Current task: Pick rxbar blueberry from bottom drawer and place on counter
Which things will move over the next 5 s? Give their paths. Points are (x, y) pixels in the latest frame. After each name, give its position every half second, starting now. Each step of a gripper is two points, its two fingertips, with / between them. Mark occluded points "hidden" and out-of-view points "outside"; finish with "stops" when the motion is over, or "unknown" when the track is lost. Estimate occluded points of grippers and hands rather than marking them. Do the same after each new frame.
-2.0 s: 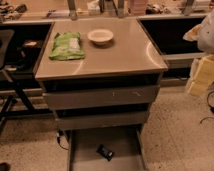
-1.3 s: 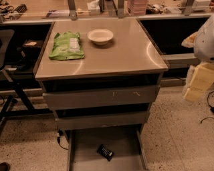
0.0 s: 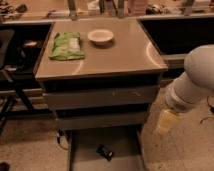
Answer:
robot gripper: (160, 134)/(167, 88) (152, 139)/(158, 100) (145, 145)/(150, 112) (138, 151)/(143, 120) (130, 157)/(136, 129) (129, 161)/(135, 134) (126, 163)/(134, 138) (125, 163)/(132, 139) (121, 164)/(129, 141) (119, 166)/(126, 143) (116, 168)/(124, 146)

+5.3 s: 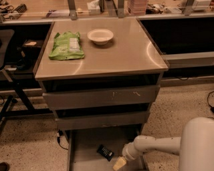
robot gripper: (115, 169)/(122, 147) (113, 170)/(120, 147) (111, 169)/(118, 147) (107, 167)/(115, 146) (102, 164)/(109, 143) (101, 164)/(109, 144) (102, 166)/(109, 146) (101, 165)/(108, 146) (102, 160)/(108, 147) (103, 156)/(108, 147) (104, 155)/(108, 148)

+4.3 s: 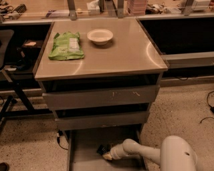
dark blue rxbar blueberry bar: (105, 153) (105, 151) (105, 152) (104, 156) (102, 161) stops
robot gripper: (103, 156)/(108, 147) (104, 155)/(108, 148) (104, 155)/(107, 148) (104, 155)/(106, 150) (103, 154)/(105, 151) (103, 154)/(105, 151) (102, 157)/(106, 149) (100, 160)/(107, 147) (100, 163)/(107, 146) (99, 168)/(106, 147) (98, 170)/(105, 149)

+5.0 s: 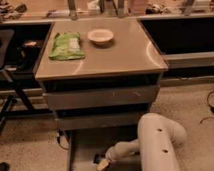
robot gripper: (98, 170)/(105, 149) (100, 170)/(107, 151) (102, 170)/(109, 152) (102, 170)/(108, 154) (100, 170)/(107, 153) (99, 170)/(106, 152) (98, 170)/(105, 153) (98, 167)/(103, 154) (98, 165)/(103, 155) (99, 164)/(102, 156) (98, 164)/(101, 157)

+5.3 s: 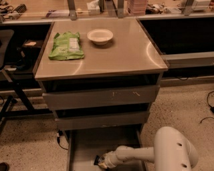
dark blue rxbar blueberry bar: (102, 163) (101, 169) (102, 168) (104, 167) (106, 167) (108, 160) (109, 158) (110, 153) (111, 148) (112, 141) (113, 139)
robot gripper: (98, 164)/(101, 158) (98, 166)/(100, 162) (100, 165)/(101, 161) (102, 164)/(103, 160) (104, 163)/(106, 159) (106, 156)/(108, 153) (107, 154)/(108, 151) (107, 149)/(109, 146) (108, 144)/(110, 140) (109, 137)/(111, 133) (111, 135)/(112, 131)

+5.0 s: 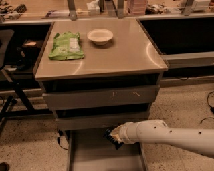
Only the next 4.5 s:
dark blue rxbar blueberry bar: (113, 139) (117, 127) (121, 116) (122, 112) (123, 106) (126, 92) (127, 88) (129, 79) (130, 65) (129, 55)
robot gripper: (111, 135)/(112, 131) (114, 123)/(116, 120) (118, 112)/(120, 109) (119, 108)/(121, 105) (120, 102)/(122, 98) (123, 87)/(125, 84) (124, 82)/(126, 79) (125, 74)/(127, 70) (127, 60)/(129, 56) (125, 50)/(128, 46)

